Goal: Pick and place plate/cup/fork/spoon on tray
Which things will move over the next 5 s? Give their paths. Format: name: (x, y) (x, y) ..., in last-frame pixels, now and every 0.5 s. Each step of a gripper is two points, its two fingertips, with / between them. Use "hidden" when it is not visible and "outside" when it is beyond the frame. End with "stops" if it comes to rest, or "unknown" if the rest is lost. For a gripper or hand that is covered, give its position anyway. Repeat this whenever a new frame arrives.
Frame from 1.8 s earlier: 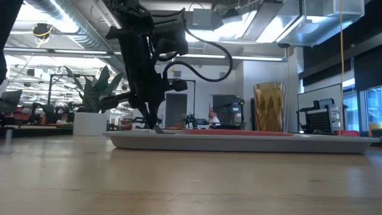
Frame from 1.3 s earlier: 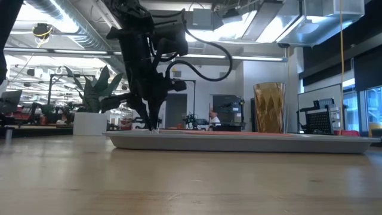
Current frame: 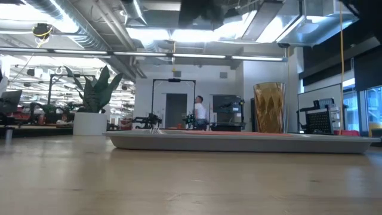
grey tray: (240, 142) (240, 142) (240, 142) (240, 142) (240, 142) (240, 142) (239, 142) (234, 142) stops
metal fork: (155, 131) (155, 131) (155, 131) (155, 131) (155, 131) (155, 131) (154, 131) (150, 131) (148, 131) stops
robot's left gripper: (134, 3)/(134, 2) outside outside stops
robot's right gripper: (183, 23)/(183, 24) (173, 91)/(178, 93) (170, 126)/(174, 127) (168, 131)/(173, 132) (168, 131)/(173, 132) (177, 143)/(182, 143) (176, 144)/(176, 144) (164, 142)/(164, 142) (158, 137)/(158, 137) (156, 136)/(156, 136) (159, 137)/(161, 138)

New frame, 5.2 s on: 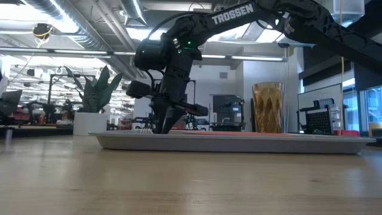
robot's right gripper: (157, 137)/(161, 138) (167, 132)/(168, 132) (176, 136)/(176, 136) (181, 139)/(181, 139) (181, 146)/(181, 146) (175, 147)/(175, 147) (167, 140)/(167, 140) (168, 134)/(168, 134) (166, 135)/(166, 135) (167, 139)/(167, 139) (172, 142)/(172, 142)

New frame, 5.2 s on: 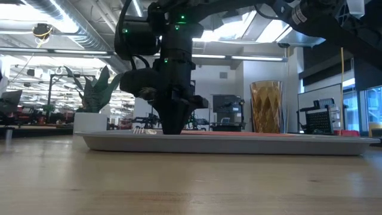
robot's left gripper: outside outside outside outside outside (122, 12)/(122, 12) (135, 44)/(135, 44) (127, 96)/(127, 96) (123, 139)/(123, 139) (120, 145)/(120, 145) (118, 146)/(118, 146)
robot's right gripper: (170, 145)/(170, 145) (168, 145)/(168, 145) (164, 145)/(164, 145) (174, 138)/(174, 138) (201, 68)/(201, 68) (219, 31)/(219, 31) (279, 61)/(279, 61) (308, 121)/(308, 121) (312, 136)/(312, 136) (308, 143)/(308, 143) (307, 151)/(308, 151)

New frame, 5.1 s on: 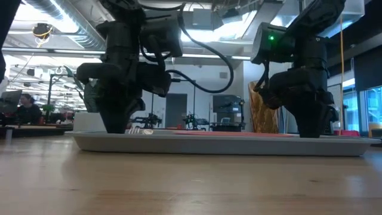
metal fork: (134, 131) (127, 131) stops
robot's left gripper: (114, 147)/(114, 147) (95, 153)/(95, 153) (95, 153)/(95, 153) (105, 131)/(105, 131) (108, 99)/(108, 99) (119, 27)/(119, 27) outside (66, 2)/(66, 2) (67, 7)/(67, 7) (91, 14)/(91, 14) (102, 45)/(102, 45)
robot's right gripper: (306, 151)/(306, 151) (310, 151)/(310, 151) (317, 156)/(317, 157) (311, 141)/(311, 141) (299, 109)/(299, 109) (272, 21)/(272, 22) outside outside (345, 6)/(345, 6) (321, 2)/(321, 2) (309, 37)/(309, 38)

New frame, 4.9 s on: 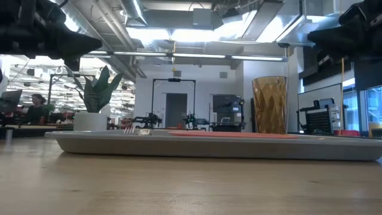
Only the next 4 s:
robot's left gripper: (102, 42)/(102, 42) (101, 47)/(101, 47) (103, 47)/(103, 47) (100, 33)/(100, 33) (102, 60)/(102, 60) (102, 65)/(102, 65) stops
robot's right gripper: (309, 34)/(309, 34) (308, 49)/(308, 49) stops

